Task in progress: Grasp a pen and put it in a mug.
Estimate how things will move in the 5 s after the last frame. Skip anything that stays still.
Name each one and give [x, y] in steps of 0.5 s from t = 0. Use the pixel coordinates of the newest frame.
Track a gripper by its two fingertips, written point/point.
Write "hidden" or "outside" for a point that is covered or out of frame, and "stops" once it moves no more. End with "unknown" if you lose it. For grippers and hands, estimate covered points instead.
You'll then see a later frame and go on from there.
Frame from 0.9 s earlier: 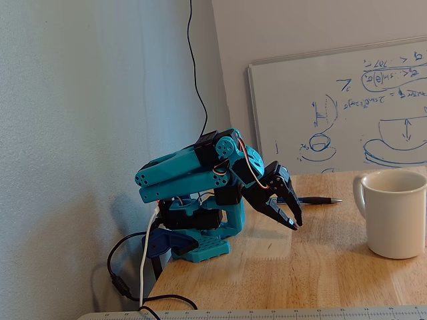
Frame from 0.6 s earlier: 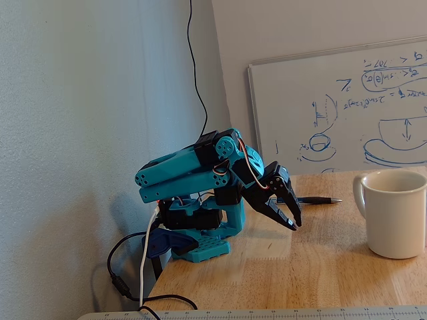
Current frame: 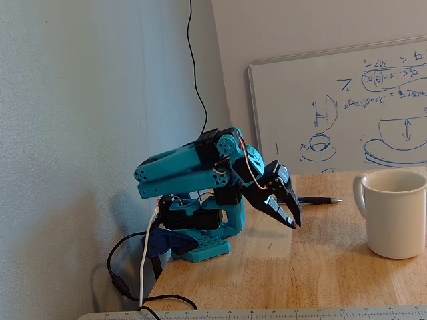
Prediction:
black and blue pen: [302, 201] [302, 201] [302, 201] [303, 200] [303, 200] [305, 194] [308, 184] [331, 147] [370, 112] [404, 80] [400, 121]
black robot gripper: [294, 228]/[300, 226] [297, 194]/[313, 197] [287, 195]/[288, 201] [296, 197]/[297, 202] [304, 199]/[305, 204] [310, 194]/[311, 199] [313, 185]/[314, 189] [337, 144]/[338, 147] [375, 106]/[377, 108] [405, 72]/[407, 74] [403, 113]/[405, 116]

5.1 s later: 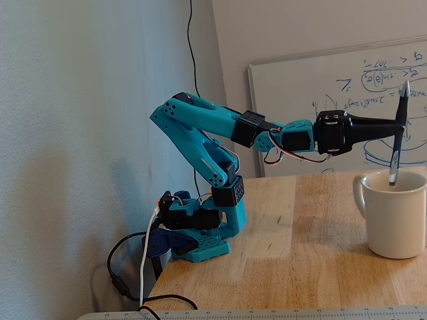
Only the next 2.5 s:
black and blue pen: [399, 133] [399, 199] [392, 212] [398, 213] stops
black robot gripper: [402, 126]/[404, 129] [400, 127]/[404, 135] [391, 111]/[396, 113] [366, 132]/[370, 126] [322, 178]/[330, 170] [301, 213]/[311, 205]

